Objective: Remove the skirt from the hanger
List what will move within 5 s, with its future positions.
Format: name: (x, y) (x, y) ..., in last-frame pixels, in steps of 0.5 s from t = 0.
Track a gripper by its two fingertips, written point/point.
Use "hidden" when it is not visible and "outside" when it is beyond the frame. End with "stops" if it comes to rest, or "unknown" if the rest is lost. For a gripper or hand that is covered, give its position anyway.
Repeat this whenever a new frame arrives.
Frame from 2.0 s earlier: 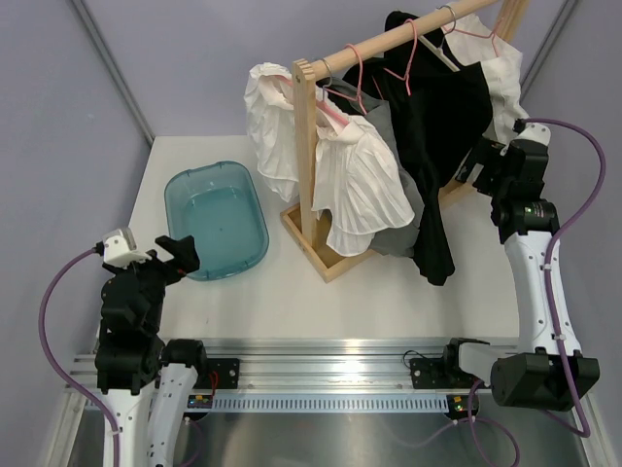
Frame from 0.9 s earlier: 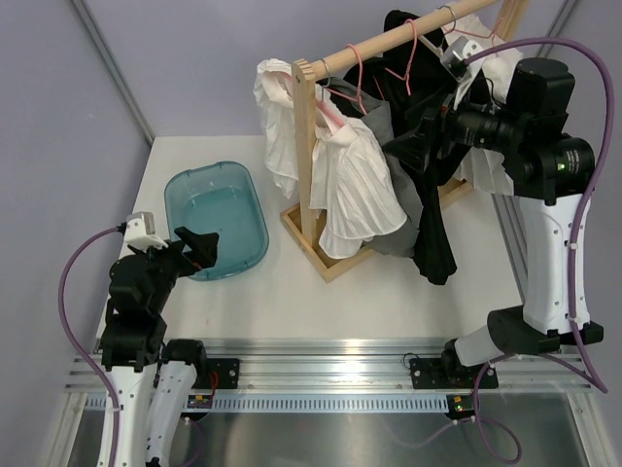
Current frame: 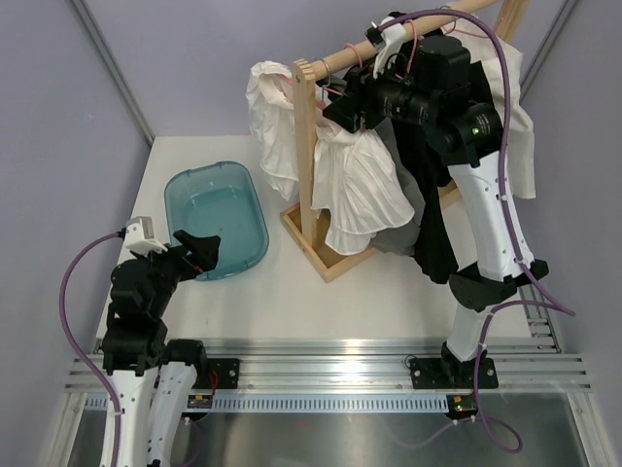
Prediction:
white ruffled skirt: (332, 162) (331, 159) (329, 155) (331, 150) (352, 177) (393, 241) (419, 293) (397, 311) (390, 308) (383, 305) (377, 303)
thick pink plastic hanger: (319, 107) (318, 103) (317, 98) (321, 92) (342, 121) (368, 195) (392, 259) (382, 276) (377, 272) (371, 269) (367, 268)
grey pleated skirt: (369, 170) (369, 170) (369, 170) (370, 170) (371, 169) (357, 166) stops
robot's left gripper: (188, 245)/(218, 236) (190, 246)/(219, 237) (192, 244)/(221, 235) (194, 241)/(223, 233) (196, 241)/(224, 233) (198, 242)/(226, 234) (231, 245)/(255, 242) (285, 257)/(305, 255) (297, 264)/(320, 260) (305, 260)/(318, 258) (302, 257)/(302, 257)
robot's right gripper: (323, 112)/(338, 101) (322, 115)/(332, 108) (328, 110)/(328, 110) (336, 100)/(336, 100) (355, 130)/(355, 130) (385, 203)/(385, 202) (409, 270)/(409, 270) (383, 275)/(383, 275) (371, 266)/(372, 266) (371, 267)/(371, 267) (375, 272)/(375, 272)

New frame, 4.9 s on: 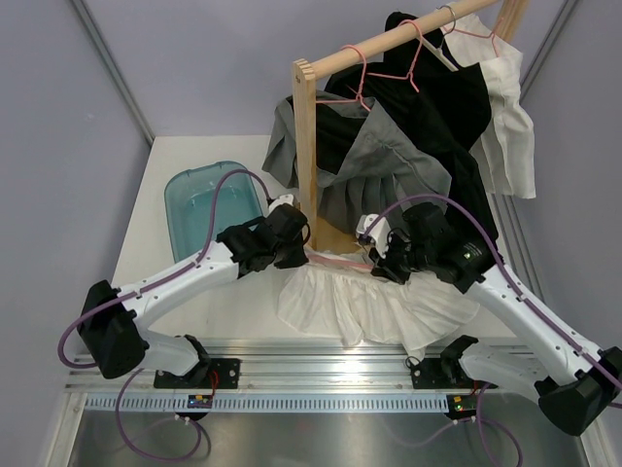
white ruffled skirt: (377, 303) (377, 305) (370, 307) (364, 308) (362, 305) (364, 307) (364, 308) (364, 306) (364, 303) (360, 301) (357, 301)
thick pink plastic hanger: (367, 268) (363, 269) (353, 266) (342, 262) (337, 253) (337, 258) (345, 272) (338, 266) (339, 264) (325, 266) (298, 265)
robot's left gripper: (304, 258)/(304, 258) (293, 260)/(293, 260) (286, 266)/(293, 264) (266, 268)/(284, 264) (269, 269)/(287, 267) (261, 254)/(285, 266) (270, 246)/(290, 275) (294, 258)/(305, 285) (304, 271)/(304, 273) (281, 274)/(281, 275) (256, 274)/(257, 276)
robot's right gripper: (374, 271)/(374, 271) (380, 274)/(380, 273) (369, 269)/(369, 269) (356, 266)/(356, 265) (352, 256)/(352, 256) (351, 253)/(351, 253) (358, 269)/(358, 269) (350, 260)/(350, 260) (349, 258)/(349, 258) (357, 259)/(356, 248) (371, 261)/(371, 248)

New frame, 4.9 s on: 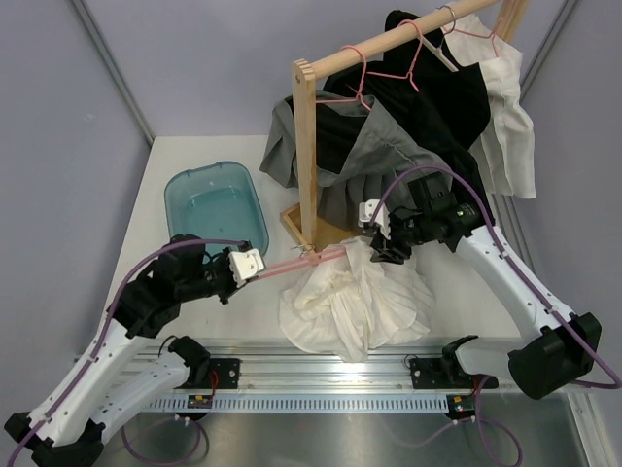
thick pink plastic hanger: (299, 264) (288, 271) (275, 272) (300, 267) (319, 269) (332, 271) (335, 275) (343, 277) (374, 253) (385, 212) (379, 197)
robot's left gripper: (257, 274)/(258, 276) (242, 283)/(243, 285) (224, 290)/(225, 292) (252, 282)/(253, 284) (271, 279)/(272, 280) (280, 280)/(281, 282) (285, 280)/(286, 282) (272, 244)/(289, 280) (232, 225)/(263, 253) (233, 231)/(264, 257) (242, 233)/(271, 257)
robot's right gripper: (371, 259)/(371, 247) (373, 263)/(373, 263) (395, 251)/(395, 251) (391, 284)/(390, 275) (390, 270)/(386, 242) (382, 272)/(377, 250) (381, 267)/(380, 265) (393, 280)/(393, 279) (423, 267)/(424, 267) (424, 233)/(424, 233) (421, 212)/(421, 212)

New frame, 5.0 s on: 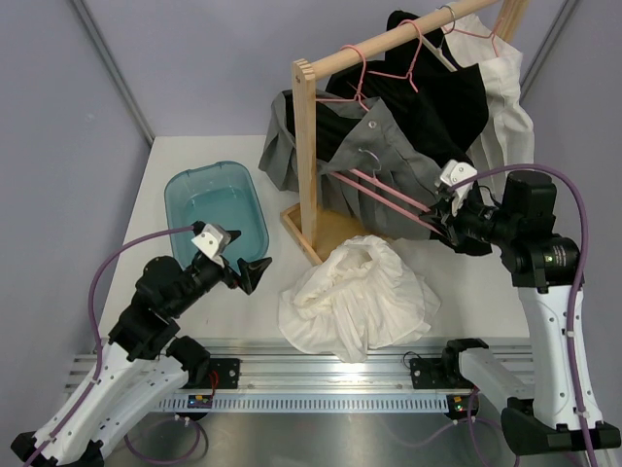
thick pink plastic hanger: (379, 197) (371, 205) (373, 238) (387, 207) (386, 167) (358, 137) (326, 114) (318, 118) (322, 126) stops
robot's left gripper: (242, 233)/(271, 257) (247, 234)/(275, 258) (245, 233)/(273, 258) (244, 233)/(273, 258) (243, 233)/(271, 260) (240, 234)/(269, 260) (243, 237)/(271, 261) (251, 244)/(278, 260) (274, 256)/(299, 267) (319, 262)/(340, 284) (331, 284)/(349, 305)
robot's right gripper: (421, 213)/(421, 213) (417, 227)/(417, 227) (430, 261)/(430, 260) (447, 239)/(447, 238) (443, 197)/(443, 196) (400, 163)/(400, 162) (370, 138)/(370, 138) (362, 158)/(366, 152) (383, 185)/(403, 156) (403, 224)/(421, 197) (397, 239)/(414, 215)

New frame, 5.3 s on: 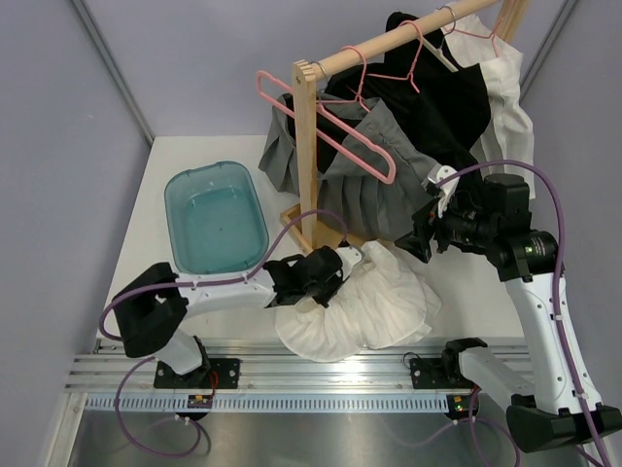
white ruffled skirt: (358, 305) (305, 279) (229, 225) (215, 197) (206, 223) (227, 218) stops
robot's left gripper: (334, 290)/(335, 291) (287, 259)/(288, 259) (208, 177)/(209, 177) (170, 162)/(171, 162) (200, 192)/(201, 191) (236, 187)/(237, 187) (228, 202)/(229, 202) (217, 228)/(218, 228) (204, 227)/(228, 216) (193, 199)/(223, 193) (196, 224)/(226, 220)
robot's right gripper: (396, 241)/(412, 217) (397, 242)/(413, 218) (396, 243)/(412, 220) (396, 252)/(413, 229) (395, 251)/(412, 228) (394, 253)/(411, 230) (394, 253)/(410, 232) (394, 250)/(411, 228) (405, 224)/(424, 200) (405, 180)/(424, 157) (383, 120)/(397, 104)

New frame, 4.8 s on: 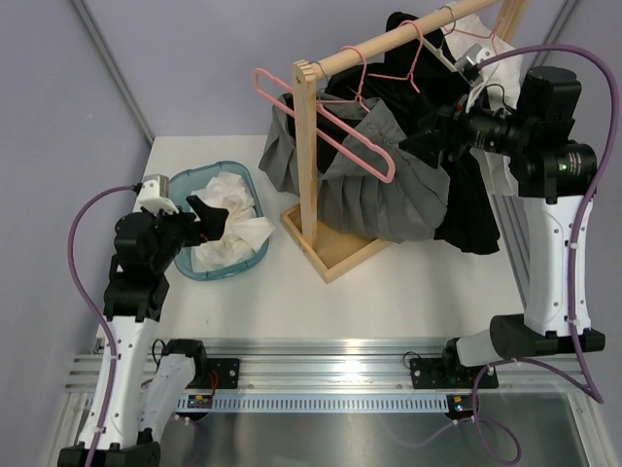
grey pleated skirt: (357, 167) (357, 167) (357, 167) (356, 166) (359, 163) (361, 163) (391, 204) (409, 254) (410, 273) stops
thin pink wire hanger: (356, 101) (356, 101) (356, 101) (354, 99) (353, 95) (371, 89) (395, 146) (407, 224) (400, 254) (392, 256) (392, 256)
robot's left gripper: (196, 214)/(226, 209) (199, 233)/(228, 228) (200, 236)/(228, 231) (202, 239)/(229, 233) (205, 239)/(231, 234) (211, 238)/(237, 235) (222, 237)/(246, 237) (257, 250)/(277, 250) (293, 256)/(316, 260) (320, 259)/(344, 265) (318, 267)/(320, 267)
robot's right gripper: (400, 143)/(417, 123) (360, 114)/(374, 96) (350, 109)/(362, 92) (348, 106)/(352, 101) (350, 101)/(350, 101) (366, 95)/(366, 95) (395, 158)/(395, 158) (410, 231)/(410, 231) (406, 263)/(406, 263) (392, 263)/(392, 263) (392, 262)/(392, 262)

